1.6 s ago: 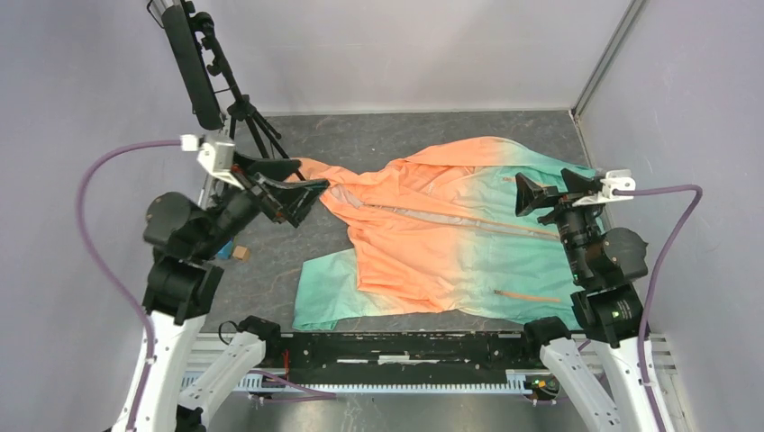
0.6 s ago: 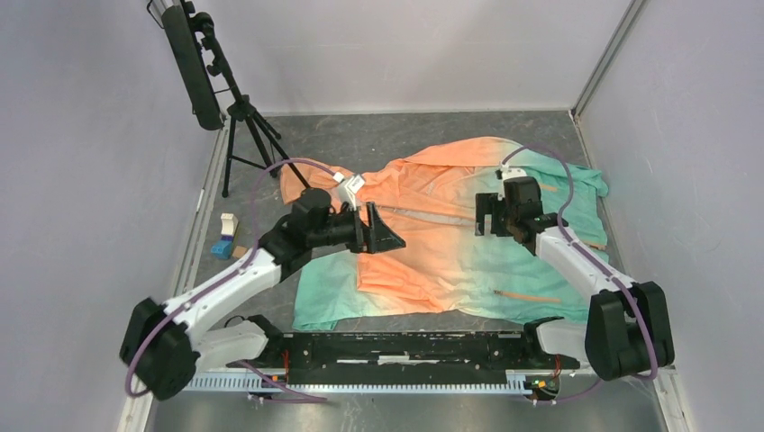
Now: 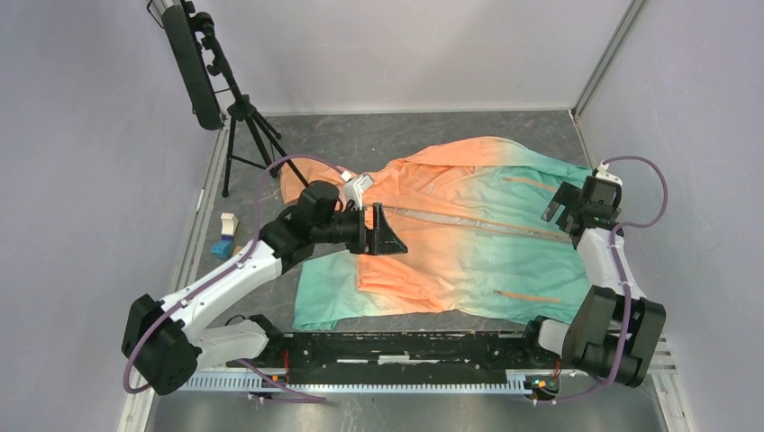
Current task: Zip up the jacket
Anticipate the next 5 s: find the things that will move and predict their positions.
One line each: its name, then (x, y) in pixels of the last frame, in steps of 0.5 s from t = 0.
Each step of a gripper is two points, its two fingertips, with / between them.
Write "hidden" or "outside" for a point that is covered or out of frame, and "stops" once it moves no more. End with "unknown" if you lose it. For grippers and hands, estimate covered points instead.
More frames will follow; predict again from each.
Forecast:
robot's left gripper: (387, 247)/(406, 248) (384, 245)/(405, 250) (395, 236)/(418, 238) (413, 232)/(437, 235) (423, 226)/(447, 228) (438, 223)/(462, 221) (415, 202)/(434, 197) (377, 187)/(392, 180) (355, 181)/(375, 171) (403, 161)/(430, 156) (436, 183)/(462, 189)
robot's right gripper: (551, 215)/(583, 231) (573, 231)/(598, 251) (578, 227)/(594, 241) (579, 228)/(597, 242) (580, 222)/(582, 223) (576, 221)/(583, 224) (569, 222)/(576, 225) (560, 211)/(562, 212) (535, 194)/(543, 197) (550, 192)/(571, 204) (554, 194)/(567, 201)

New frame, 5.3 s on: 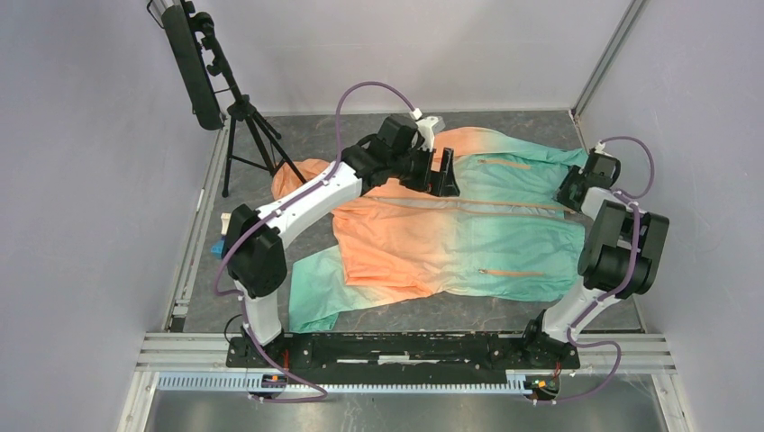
robot's left gripper: (431, 185)/(457, 192) (425, 182)/(452, 190) (447, 183)/(469, 191) (458, 187)/(479, 198) (474, 171)/(493, 186) (488, 173)/(505, 189) (510, 189)/(525, 203) (523, 187)/(539, 197) (525, 193)/(527, 194) (525, 188)/(525, 188) (525, 198)/(525, 198)
robot's right gripper: (558, 197)/(568, 202) (553, 193)/(553, 193) (531, 185)/(536, 187) (564, 193)/(584, 209) (564, 200)/(572, 206) (552, 190)/(552, 190) (538, 180)/(538, 180) (531, 184)/(531, 184) (528, 184)/(528, 184) (537, 180)/(547, 187) (527, 169)/(539, 175)

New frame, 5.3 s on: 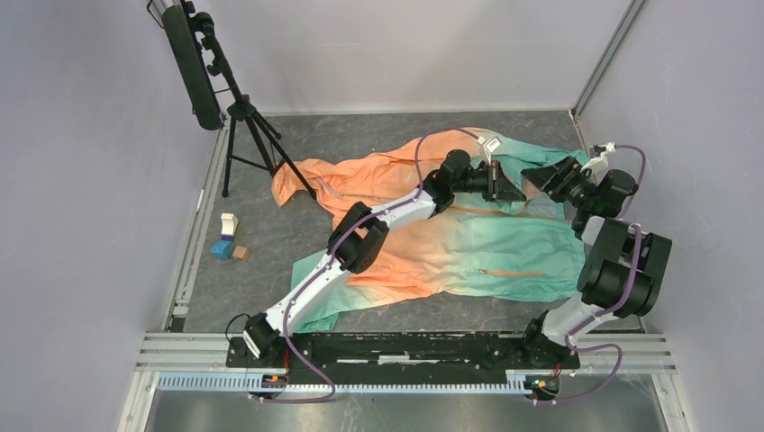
robot's left gripper: (525, 199)/(525, 199) (525, 199)/(525, 199) (523, 199)/(523, 199) (520, 198)/(520, 198) (520, 199)/(520, 199) (520, 200)/(520, 200) (520, 199)/(520, 199) (520, 200)/(520, 200) (506, 201)/(511, 195) (511, 189)/(514, 182) (516, 184)/(517, 180)
robot's right gripper: (524, 171)/(534, 178) (520, 172)/(528, 179) (518, 172)/(518, 178) (518, 174)/(520, 177) (521, 177)/(525, 180) (520, 177)/(524, 179) stops

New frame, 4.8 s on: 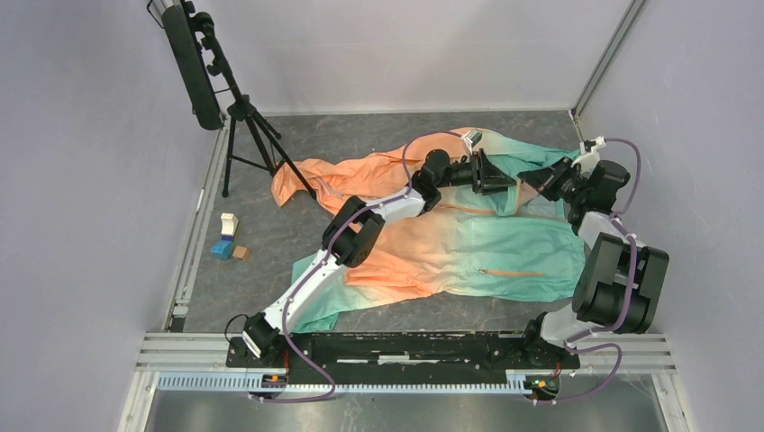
robot's left gripper: (514, 186)/(516, 182) (517, 182)/(517, 182) (516, 183)/(516, 183) (515, 184)/(515, 184) (514, 186)/(514, 186) (513, 187)/(513, 187) (510, 186)/(510, 186) (508, 194)/(508, 194) stops
robot's right gripper: (522, 175)/(522, 175) (522, 173)/(522, 173) (518, 178)/(525, 183) (509, 147)/(516, 151) (522, 170)/(539, 183) (516, 174)/(530, 188) (509, 127)/(522, 138) (555, 160)/(571, 174) (567, 213)/(585, 231) (570, 220)/(576, 228) (564, 207)/(564, 207)

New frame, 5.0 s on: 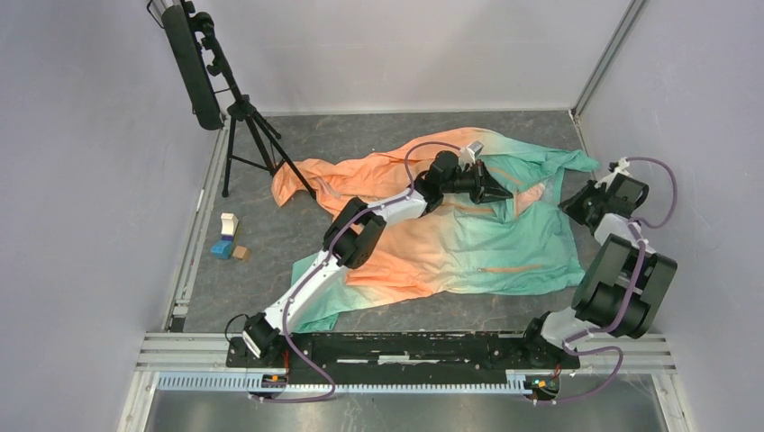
robot's left gripper: (512, 197)/(512, 197) (509, 199)/(509, 199) (508, 197)/(508, 197) (511, 195)/(511, 195) (510, 196)/(510, 196) (510, 197)/(510, 197) (504, 198)/(504, 198) (489, 191)/(489, 191) (486, 198)/(486, 198) (486, 193)/(486, 193) (481, 202)/(481, 202)
robot's right gripper: (561, 205)/(561, 205) (541, 232)/(548, 238) (569, 196)/(585, 216) (565, 210)/(572, 227) (563, 221)/(563, 222) (551, 194)/(551, 194) (515, 195)/(515, 195) (504, 216)/(504, 216) (496, 221)/(496, 221) (496, 221)/(496, 221) (517, 237)/(521, 239)

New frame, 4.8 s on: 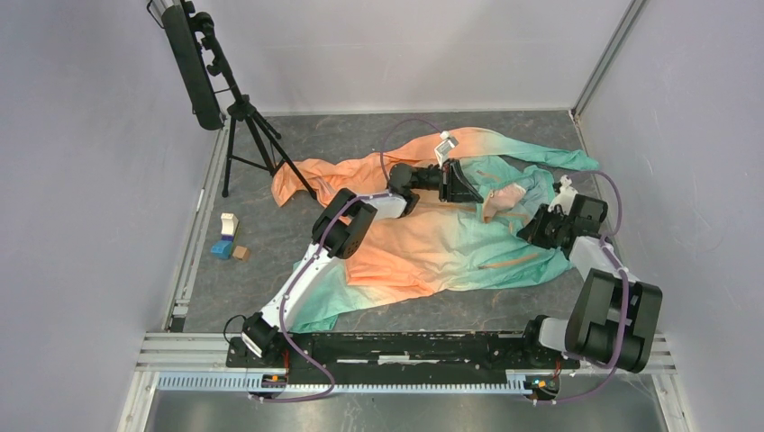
robot's right gripper: (518, 233)/(519, 233) (521, 214)/(542, 219) (493, 193)/(504, 196) (484, 193)/(489, 196) (486, 193)/(486, 193) (484, 193)/(484, 193) (508, 186)/(527, 188) (502, 222)/(520, 217) (497, 241)/(511, 233) (499, 236)/(507, 231) (504, 228)/(504, 228)

